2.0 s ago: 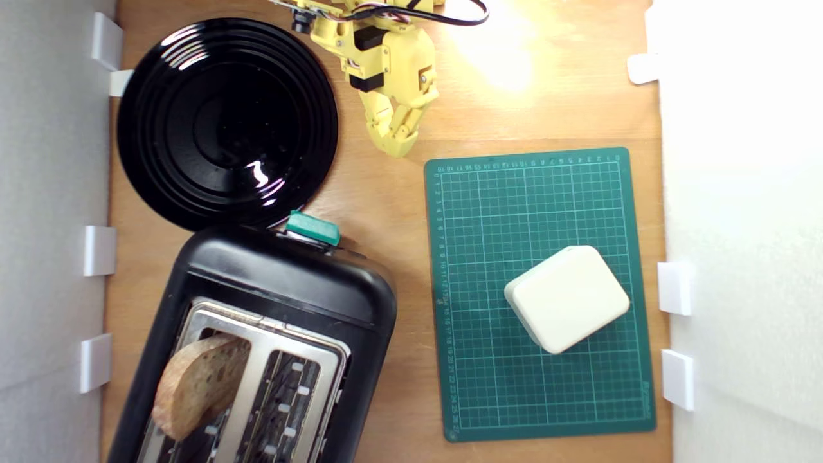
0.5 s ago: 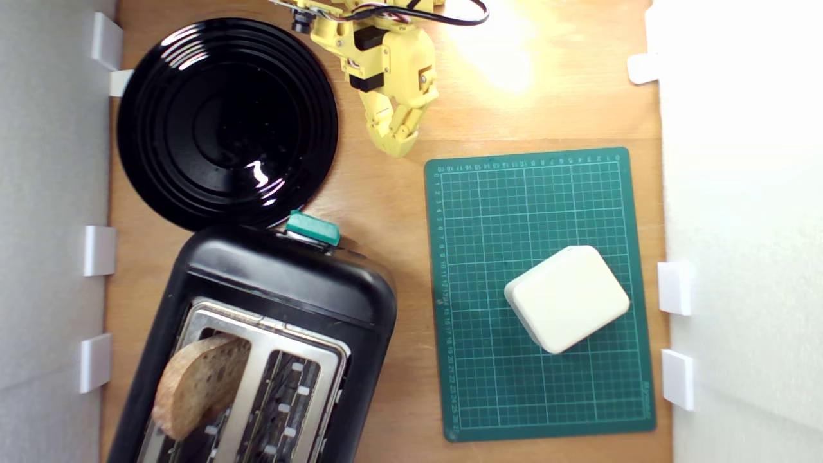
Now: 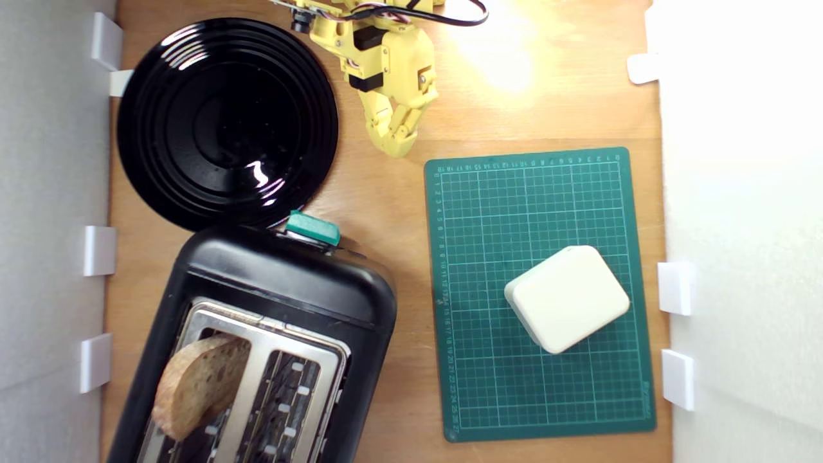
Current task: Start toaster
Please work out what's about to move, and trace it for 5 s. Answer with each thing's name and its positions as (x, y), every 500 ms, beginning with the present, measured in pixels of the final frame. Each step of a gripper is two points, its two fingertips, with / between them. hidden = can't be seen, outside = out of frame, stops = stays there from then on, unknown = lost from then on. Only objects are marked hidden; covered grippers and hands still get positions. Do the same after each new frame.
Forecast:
slice of bread: (199, 385) (199, 385) (199, 385) (199, 385) (199, 385) (199, 385) (200, 384) (203, 383) (206, 382) (217, 374) (217, 374)
yellow gripper: (393, 154)/(401, 156) (392, 154)/(400, 156) (381, 156)/(388, 157) (373, 150)/(381, 153) (342, 159)/(351, 162) (324, 189)/(333, 191) (320, 221)/(328, 223) (318, 232)/(326, 235) (316, 243)/(325, 246) (314, 240)/(323, 243) (311, 235)/(320, 238)

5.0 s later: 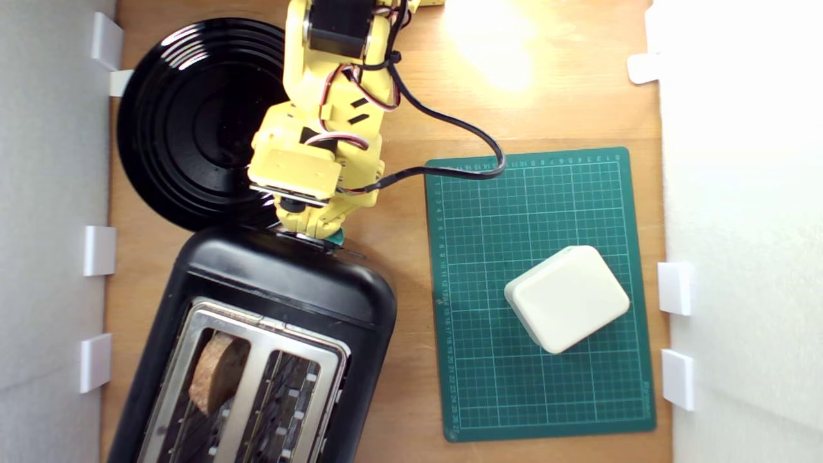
yellow gripper: (311, 235)/(320, 238) (314, 239)/(323, 241) (317, 240)/(326, 243) (320, 241)/(329, 244) (324, 244)/(333, 247) (325, 246)/(334, 248) (325, 246)/(334, 248) (326, 246)/(335, 248) (327, 243)/(336, 246) (328, 238)/(337, 241) (327, 233)/(336, 235)

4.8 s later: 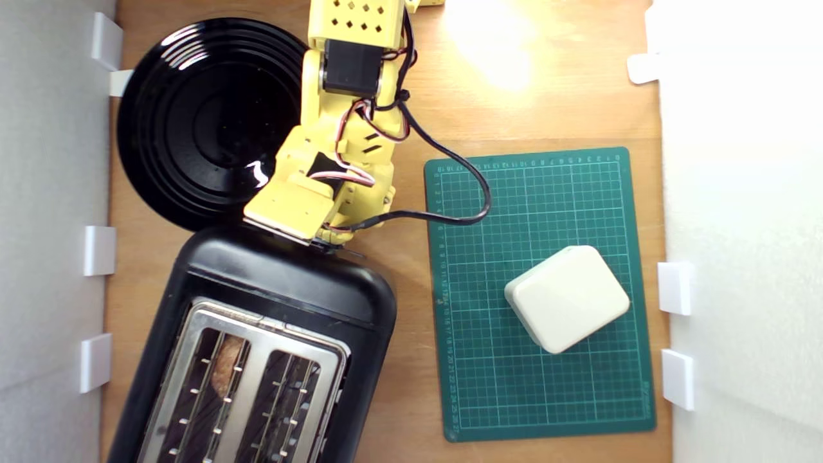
yellow gripper: (328, 237)/(337, 239) (327, 226)/(336, 229) (325, 244)/(334, 247) (347, 197)/(355, 200) (368, 150)/(375, 153) (380, 145)/(387, 148) stops

